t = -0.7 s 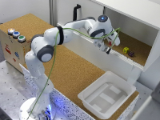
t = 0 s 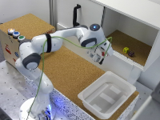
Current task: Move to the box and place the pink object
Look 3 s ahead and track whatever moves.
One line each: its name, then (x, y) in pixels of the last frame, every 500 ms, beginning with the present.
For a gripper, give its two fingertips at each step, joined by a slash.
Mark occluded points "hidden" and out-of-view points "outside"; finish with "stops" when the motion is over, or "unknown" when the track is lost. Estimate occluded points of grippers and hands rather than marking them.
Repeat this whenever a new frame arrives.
pink die: (103, 53) (102, 64) (102, 75) (102, 86) (104, 88) (108, 91) (108, 91)
gripper: (105, 53)/(103, 51) (107, 69)/(104, 67) (106, 81)/(103, 79) (105, 85)/(102, 83) (107, 86)/(103, 85) (112, 85)/(105, 81) (111, 76)/(102, 71)

